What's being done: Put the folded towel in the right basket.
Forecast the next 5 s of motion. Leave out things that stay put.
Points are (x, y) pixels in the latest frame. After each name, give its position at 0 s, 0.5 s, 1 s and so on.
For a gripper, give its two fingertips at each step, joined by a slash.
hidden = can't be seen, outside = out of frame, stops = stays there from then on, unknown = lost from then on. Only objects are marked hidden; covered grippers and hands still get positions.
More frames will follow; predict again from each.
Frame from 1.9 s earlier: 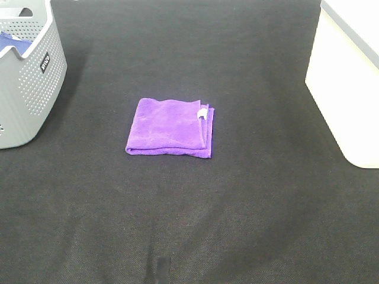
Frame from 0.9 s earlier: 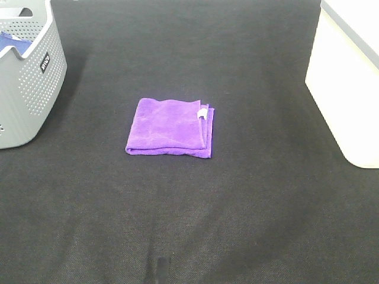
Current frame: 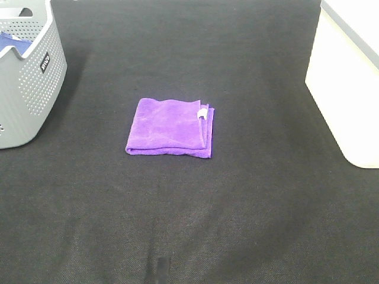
black robot gripper: outside outside outside outside outside outside (202, 7)/(252, 37) (193, 82)/(236, 104) (192, 99)/(233, 118) (184, 103)/(223, 124) (175, 107)/(213, 129)

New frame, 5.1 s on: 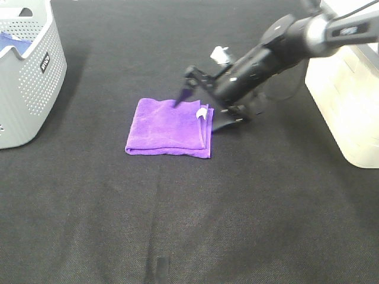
folded purple towel: (171, 128) (162, 128) (163, 127) hidden hidden hidden hidden hidden hidden hidden hidden
black robot gripper: (174, 107)/(212, 130) (153, 121)/(177, 128) (158, 124)/(168, 124) outside outside outside outside outside outside outside outside

